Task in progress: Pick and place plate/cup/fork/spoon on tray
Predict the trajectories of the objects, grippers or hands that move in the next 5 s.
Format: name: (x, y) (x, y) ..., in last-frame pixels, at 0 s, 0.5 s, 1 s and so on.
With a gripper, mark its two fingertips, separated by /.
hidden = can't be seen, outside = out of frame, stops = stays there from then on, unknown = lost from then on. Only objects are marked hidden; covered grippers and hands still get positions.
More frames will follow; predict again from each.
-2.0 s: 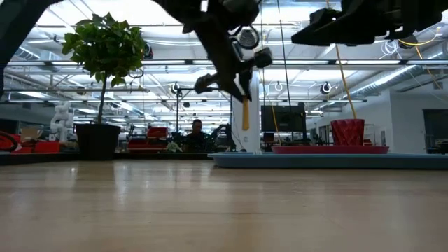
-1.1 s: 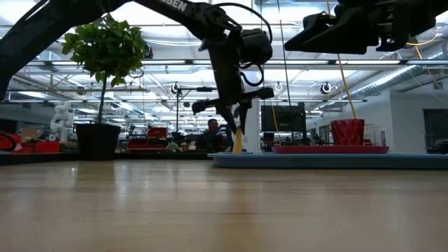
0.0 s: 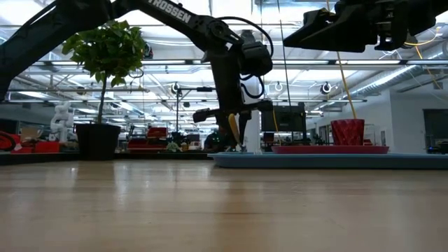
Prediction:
spoon with wooden handle: (237, 134) (237, 133) (235, 145) hidden hidden hidden hidden hidden hidden hidden hidden
robot's left gripper: (238, 145)/(242, 144) (238, 144)/(243, 144) (238, 153)/(243, 153) (236, 158)/(245, 157) (234, 157)/(246, 156) (237, 159)/(249, 158) (240, 160)/(253, 159) (241, 159)/(253, 158) (244, 156)/(245, 156) (250, 151)/(250, 151) (252, 154)/(253, 154)

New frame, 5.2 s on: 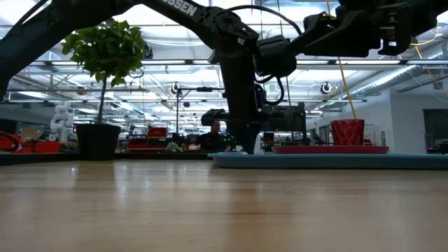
robot's left gripper: (251, 153)/(252, 153) (249, 156)/(250, 156) (247, 158)/(247, 158) (247, 153)/(248, 154) (247, 85)/(248, 85) (245, 84)/(245, 85) (244, 106)/(244, 106) (201, 66)/(201, 66) (150, 59)/(150, 59) (133, 69)/(133, 69) (130, 73)/(130, 73)
robot's right gripper: (301, 54)/(286, 53) (302, 56)/(287, 54) (302, 56)/(287, 55) (303, 58)/(288, 57) (306, 38)/(298, 37) (319, 15)/(315, 18) (327, 31)/(326, 31) (332, 57)/(332, 57) (340, 68)/(340, 68) (345, 86)/(345, 86) (348, 79)/(348, 79)

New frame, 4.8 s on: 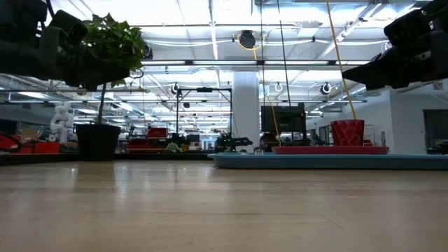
robot's left gripper: (130, 73)/(130, 73) (130, 73)/(130, 73) (131, 69)/(131, 69) (131, 65)/(131, 64) (131, 69)/(131, 69) (130, 74)/(129, 74) (120, 53)/(120, 53) (111, 60)/(111, 60) stops
robot's right gripper: (346, 82)/(346, 82) (350, 74)/(350, 74) stops

